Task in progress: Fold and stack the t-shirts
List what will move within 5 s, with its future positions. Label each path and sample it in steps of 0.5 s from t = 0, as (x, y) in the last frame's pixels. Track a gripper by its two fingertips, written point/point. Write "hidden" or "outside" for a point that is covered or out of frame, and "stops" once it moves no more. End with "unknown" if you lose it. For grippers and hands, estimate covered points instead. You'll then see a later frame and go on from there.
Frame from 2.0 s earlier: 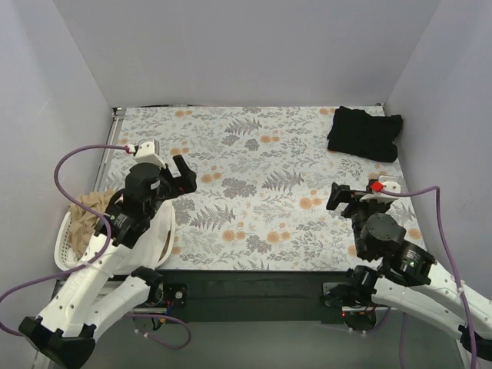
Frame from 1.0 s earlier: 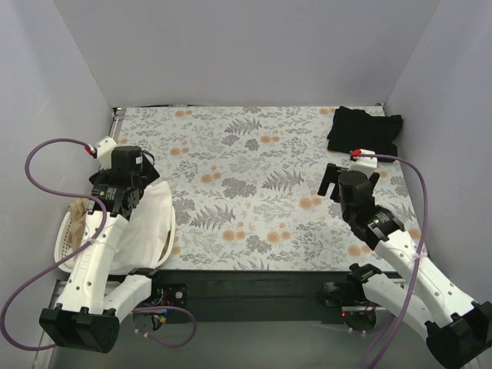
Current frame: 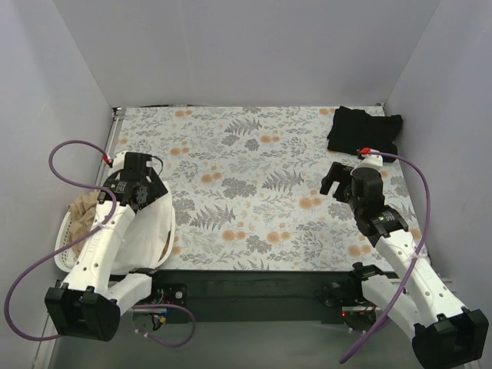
white t-shirt: (132, 232) (129, 222) (141, 188) (155, 160) (202, 150) (249, 170) stops
robot's left gripper: (134, 207)/(157, 193) (140, 181)/(142, 180) (137, 102)/(139, 101) (143, 52)/(145, 52) (214, 55)/(215, 55) (235, 94)/(257, 86) (245, 185)/(269, 184) (250, 226)/(274, 224) (258, 223)/(282, 220) (256, 215)/(274, 211) (262, 208)/(264, 207)
robot's right gripper: (324, 179)/(349, 185) (325, 182)/(350, 188) (325, 183)/(350, 188) (326, 184)/(351, 189) (328, 184)/(353, 190) (330, 188)/(354, 193) (313, 188)/(333, 189) stops

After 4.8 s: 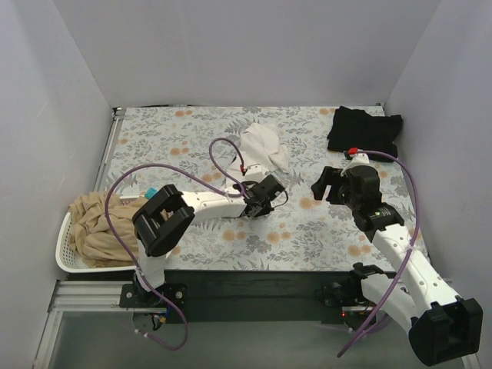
white t-shirt: (251, 171) (248, 172) (244, 174) (244, 174) (244, 176) (248, 176) (249, 172) (255, 191) (258, 198) stops
robot's left gripper: (262, 209)/(264, 208) (239, 191)/(241, 190) (204, 203)/(206, 202) (204, 209)/(206, 209) (201, 213)/(203, 212) (203, 180)/(205, 180) (194, 90)/(196, 90) (196, 190)/(198, 189) (194, 197)/(196, 196) stops
robot's right gripper: (313, 186)/(333, 188) (306, 178)/(325, 179) (278, 164)/(294, 164) (265, 146)/(279, 146) (271, 149)/(271, 149) (305, 115)/(305, 115) (351, 90)/(351, 90) (319, 191)/(332, 194) (317, 202)/(329, 205) (311, 208)/(323, 211) (301, 193)/(310, 195)

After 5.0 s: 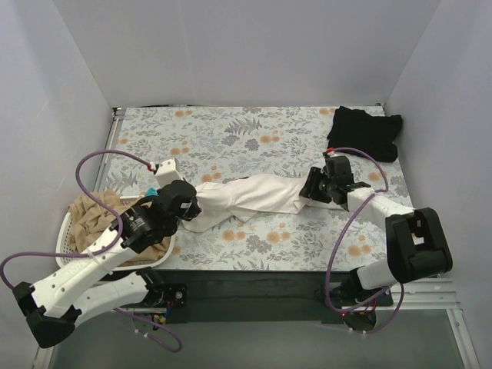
white t-shirt: (258, 198) (259, 198) (258, 204) (256, 209) (260, 211) stops
robot's left gripper: (194, 198)/(196, 197) (189, 200)/(191, 199) (172, 184)/(174, 183) (162, 181)/(164, 181) (167, 186)/(169, 186) (168, 188)/(171, 187) (169, 188)/(171, 188) (169, 188)/(172, 188) (165, 184)/(167, 183) (164, 177)/(167, 177) (167, 177)/(169, 177)
robot's right gripper: (301, 193)/(310, 195) (312, 186)/(312, 186) (328, 193)/(328, 193) (330, 213)/(334, 213) (327, 194)/(337, 194) (333, 208)/(347, 209) (321, 222)/(341, 224) (324, 203)/(324, 203) (325, 189)/(325, 189) (312, 205)/(319, 206) (318, 181)/(331, 182)

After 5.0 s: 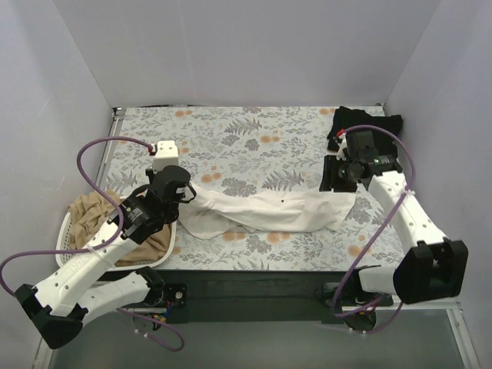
white t-shirt: (263, 211) (263, 212) (255, 207) (246, 202) (249, 207) (254, 209) stops
robot's left gripper: (167, 177)/(169, 177) (175, 178)/(177, 178) (178, 173)/(181, 173) (166, 163)/(168, 163) (144, 166)/(147, 166) (183, 164)/(185, 164) (178, 159)/(180, 158) (177, 161)/(179, 160) stops
robot's right gripper: (319, 189)/(332, 190) (311, 223)/(326, 224) (311, 225)/(322, 227) (321, 200)/(321, 200) (324, 226)/(324, 226) (296, 190)/(298, 191) (298, 159)/(306, 162) (299, 192)/(307, 193) (294, 196)/(302, 196) (292, 191)/(300, 192) (291, 189)/(298, 190)

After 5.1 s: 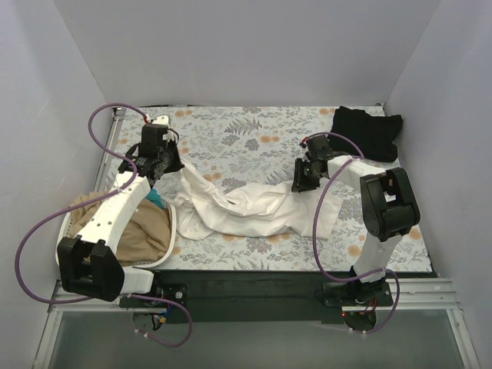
white t-shirt: (255, 209) (255, 208) (251, 198) (250, 198) (250, 198) (250, 198) (248, 185) (248, 163) (266, 176) (272, 153) (275, 144)
robot's left gripper: (178, 163)/(180, 162) (177, 162)/(179, 162) (175, 161)/(177, 160) (177, 167)/(179, 166) (178, 172)/(180, 171) (178, 172)/(180, 172) (171, 153)/(173, 152) (125, 98)/(128, 97) (73, 123)/(76, 125) (186, 89)/(188, 90) (167, 80)/(169, 81)
robot's right gripper: (292, 190)/(297, 190) (297, 188)/(297, 188) (310, 164)/(310, 164) (317, 207)/(317, 207) (316, 210)/(318, 210) (318, 210)/(318, 210) (329, 159)/(329, 159) (406, 90)/(406, 90) (454, 108)/(454, 108) (388, 101)/(388, 101) (409, 95)/(409, 95)

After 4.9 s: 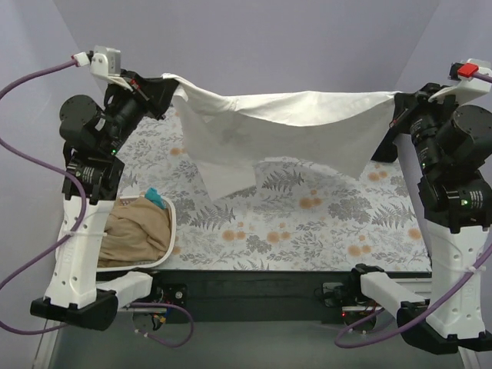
white t-shirt: (277, 135) (268, 183) (270, 217) (268, 224) (266, 223) (266, 223) (266, 223) (267, 211) (267, 198) stops
robot's left gripper: (175, 77)/(177, 78) (103, 126)/(105, 128) (174, 92)/(176, 93) (208, 141)/(228, 138) (193, 133)/(217, 130) (198, 190)/(220, 185) (200, 198)/(222, 193) (206, 181)/(227, 176) (210, 160)/(231, 156) (204, 159)/(227, 155) (201, 196)/(224, 194)
robot's right gripper: (399, 93)/(399, 93) (490, 122)/(490, 122) (417, 117)/(417, 117) (355, 144)/(381, 152) (332, 147)/(356, 150) (309, 184)/(331, 188) (310, 192)/(331, 197) (312, 181)/(334, 187) (315, 170)/(336, 176) (313, 167)/(335, 172) (305, 199)/(327, 204)

